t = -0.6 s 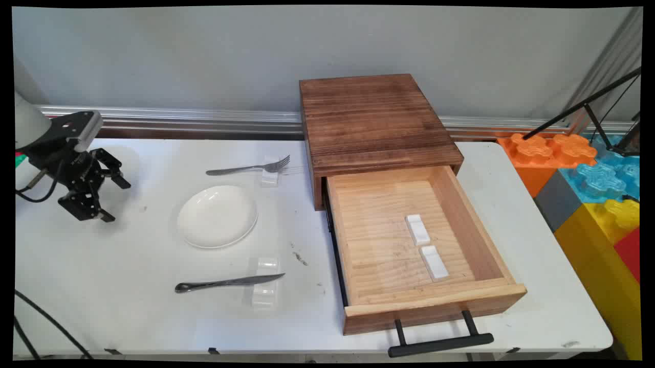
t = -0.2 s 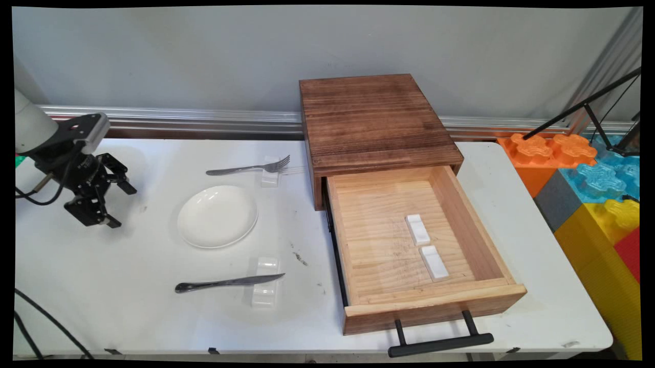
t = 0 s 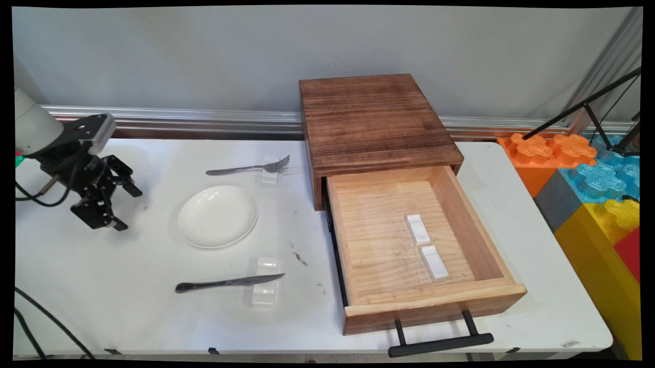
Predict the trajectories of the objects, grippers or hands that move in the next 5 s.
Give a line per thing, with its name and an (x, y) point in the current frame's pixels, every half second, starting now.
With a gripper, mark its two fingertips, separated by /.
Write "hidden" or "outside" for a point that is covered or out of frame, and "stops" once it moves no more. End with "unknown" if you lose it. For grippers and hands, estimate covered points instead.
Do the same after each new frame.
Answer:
silver table knife: (229, 282) (229, 282) (229, 282) (229, 282) (229, 282) (229, 282) (229, 282) (229, 281) (230, 276) (230, 268) (231, 256)
black robot gripper: (139, 195)/(125, 228) (163, 206)/(151, 240) (186, 217)/(177, 253) (202, 234)/(194, 272) (212, 249)/(204, 287) (220, 256)/(213, 295) (225, 258)/(219, 297) (229, 265)/(225, 292) (227, 273)/(226, 280) (228, 266)/(227, 274) (229, 253)/(228, 261)

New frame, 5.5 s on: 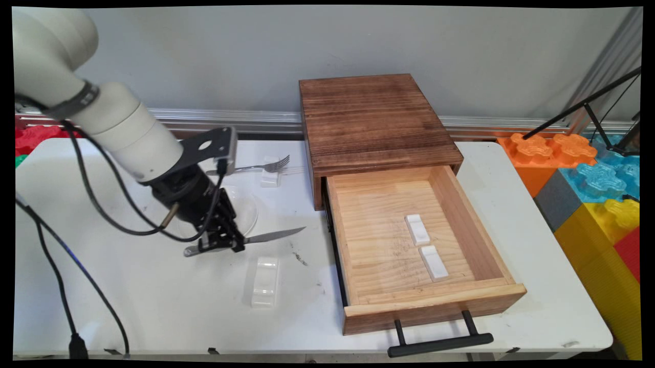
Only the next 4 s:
silver table knife: (245, 241) (275, 235) (315, 234) (356, 233) (390, 234) (412, 239) (421, 248) (420, 256) (418, 261)
black robot gripper: (242, 239)/(241, 246) (272, 233)/(271, 241) (311, 233)/(311, 240) (352, 232)/(353, 240) (384, 233)/(385, 241) (405, 238)/(406, 246) (413, 247)/(414, 255) (413, 254)/(414, 263) (410, 260)/(411, 269)

